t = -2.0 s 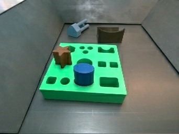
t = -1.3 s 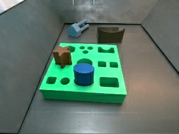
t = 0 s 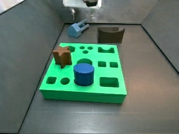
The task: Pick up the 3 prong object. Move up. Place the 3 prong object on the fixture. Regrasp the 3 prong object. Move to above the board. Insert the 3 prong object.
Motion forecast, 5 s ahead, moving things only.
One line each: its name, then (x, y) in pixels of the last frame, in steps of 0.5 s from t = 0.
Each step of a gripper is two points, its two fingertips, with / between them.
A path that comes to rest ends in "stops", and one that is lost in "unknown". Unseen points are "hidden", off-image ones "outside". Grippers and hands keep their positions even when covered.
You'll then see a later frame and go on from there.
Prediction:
blue three-prong object: (77, 29) (77, 29) (77, 29) (77, 28) (76, 29) (76, 25) (75, 18) (75, 9) (74, 2) (78, 0) (87, 1)
gripper: (90, 22)/(76, 20) (88, 28)/(75, 27) (87, 31)/(75, 29) (83, 31)/(77, 30) (83, 31)/(77, 30) (83, 28)/(77, 27) (83, 21)/(77, 20) (83, 14)/(77, 13) (82, 3)/(76, 3) outside outside

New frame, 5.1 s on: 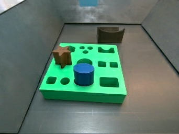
blue three-prong object: (88, 1) (94, 1) (104, 1) (113, 0) (116, 7) (115, 17) (114, 25) stops
gripper: outside outside/(92, 0) (107, 3)/(99, 4) (118, 4)/(109, 5) (118, 6)/(110, 7) (116, 24)/(108, 23) (119, 33)/(105, 33) (122, 25)/(105, 25) (125, 12)/(107, 11) (131, 2)/(109, 0) outside

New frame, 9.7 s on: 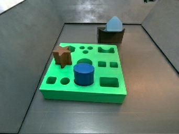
blue three-prong object: (114, 25) (114, 25) (114, 25) (114, 25) (112, 27) (113, 22) (114, 15) (116, 4) hidden hidden hidden
gripper: outside outside (118, 6)/(98, 5) (117, 18)/(99, 18) (117, 28)/(100, 28) (114, 29)/(106, 29) (117, 19)/(109, 18) (121, 4)/(112, 3) outside outside outside

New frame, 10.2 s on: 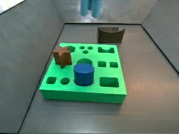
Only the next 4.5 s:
blue three-prong object: (91, 2) (91, 2) (97, 2) (104, 2) (111, 0) (113, 2) (113, 4) (112, 6) (111, 7) (108, 8)

